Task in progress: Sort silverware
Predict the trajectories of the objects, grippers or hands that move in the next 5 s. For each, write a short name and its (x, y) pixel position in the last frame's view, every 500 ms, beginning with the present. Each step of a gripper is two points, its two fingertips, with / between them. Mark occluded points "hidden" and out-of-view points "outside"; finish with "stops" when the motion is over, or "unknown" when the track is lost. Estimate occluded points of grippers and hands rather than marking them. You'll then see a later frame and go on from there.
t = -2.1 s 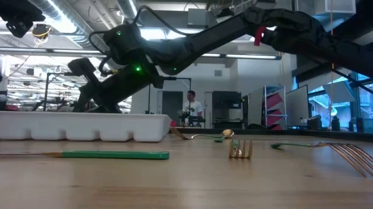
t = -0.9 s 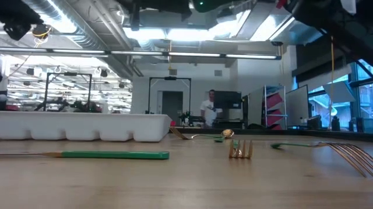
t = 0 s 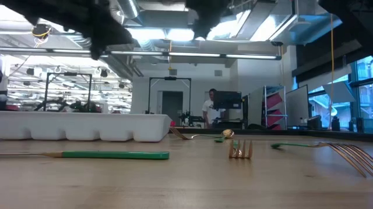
gold spoon with green handle: (225, 136) (225, 136) (225, 136) (226, 136) (226, 136) (229, 136) (237, 135) (241, 128) (225, 101) (179, 72) (143, 78)
robot's left gripper: (134, 41)/(135, 38) (147, 46)/(147, 42) (147, 46)/(147, 42) (147, 47)/(147, 43) (147, 47)/(147, 43) (147, 47)/(147, 43) (147, 47)/(147, 43) (138, 21)/(138, 16) outside (98, 9)/(97, 5) (94, 5)/(93, 1)
robot's right gripper: (193, 38)/(192, 41) (221, 83)/(218, 84) (219, 115)/(215, 115) (227, 133)/(222, 132) (229, 141)/(224, 140) (233, 146)/(228, 145) (232, 146)/(232, 146) (233, 133)/(233, 133) (217, 103)/(217, 103) (144, 60)/(144, 61) (102, 73)/(102, 73)

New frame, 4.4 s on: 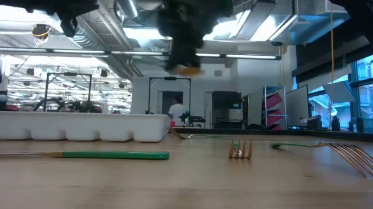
gold spoon with green handle: (186, 71) (150, 77) (114, 83) (78, 89) (83, 97) (87, 103) (87, 105) (82, 97) (78, 91) (80, 102) (83, 113)
robot's left gripper: (99, 7)/(98, 2) (95, 6)/(94, 2) (94, 5)/(92, 0) (94, 5)/(92, 0) (92, 12)/(91, 8) (91, 19)/(90, 14) stops
robot's right gripper: (165, 69)/(165, 69) (100, 61)/(100, 62) (94, 78)/(94, 78) (80, 86)/(80, 86) (87, 95)/(87, 95) (90, 99)/(90, 99) (92, 100)/(92, 100) (84, 93)/(85, 93) (82, 86)/(83, 87) (81, 94)/(81, 94) (83, 108)/(83, 109)

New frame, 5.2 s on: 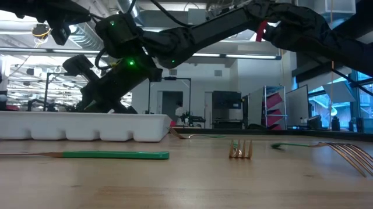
robot's left gripper: (91, 19)/(90, 15) (91, 21)/(89, 17) (91, 21)/(89, 17) (91, 20)/(90, 16) (93, 11)/(92, 7) (119, 26)/(119, 23) (176, 47)/(178, 44) (210, 69)/(212, 68) (201, 111)/(204, 111) (207, 112)/(209, 111) (205, 120)/(212, 119)
robot's right gripper: (84, 110)/(85, 111) (83, 108)/(87, 113) (83, 107)/(88, 113) (81, 70)/(85, 76) (113, 49)/(118, 54) (174, 20)/(178, 23) (230, 2)/(233, 3) (272, 7)/(274, 7) (282, 34)/(284, 35) (291, 42)/(293, 44) (295, 37)/(297, 38)

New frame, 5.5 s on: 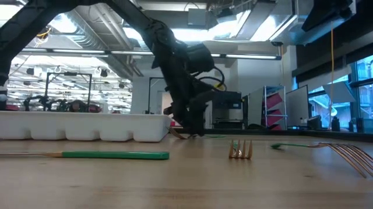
gold fork with green handle: (194, 135) (194, 135) (198, 135) (205, 106) (175, 63) (112, 49) (59, 47) (49, 87) (42, 101) (37, 109) hidden
robot's left gripper: (196, 136)/(202, 136) (191, 140)/(194, 141) (198, 141)/(199, 141) (206, 106)/(206, 106) (178, 65)/(178, 65) (119, 49)/(120, 49) (63, 60)/(63, 59) (55, 101)/(56, 101) (54, 111)/(55, 111) (47, 119)/(50, 119) (39, 122)/(43, 123)
robot's right gripper: (302, 30)/(304, 31) (301, 30)/(304, 31) (301, 30)/(304, 31) (302, 30)/(304, 31) (280, 33)/(282, 35) (261, 55)/(262, 58) (256, 51)/(258, 55) stops

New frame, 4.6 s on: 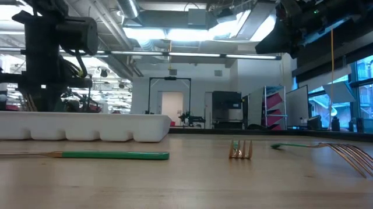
robot's left gripper: (45, 121)/(48, 121) (43, 121)/(46, 121) (67, 90)/(70, 89) (61, 59)/(65, 57) outside outside outside outside outside outside outside
robot's right gripper: (255, 49)/(256, 53) (255, 49)/(256, 52) (256, 44)/(256, 48) (256, 44)/(256, 48) (256, 43)/(256, 48) (257, 41)/(257, 46) (265, 25)/(263, 30) stops

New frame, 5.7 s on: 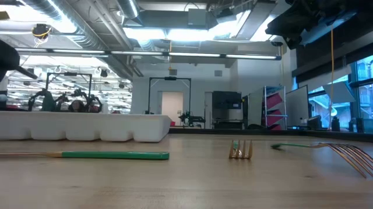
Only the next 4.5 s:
gold knife with green handle: hidden hidden hidden hidden hidden (4, 135) (12, 118) (20, 101) (106, 103) (138, 83)
robot's left gripper: outside outside outside outside outside outside outside (11, 101)/(15, 99) (125, 100)/(127, 99) (138, 87)/(140, 85)

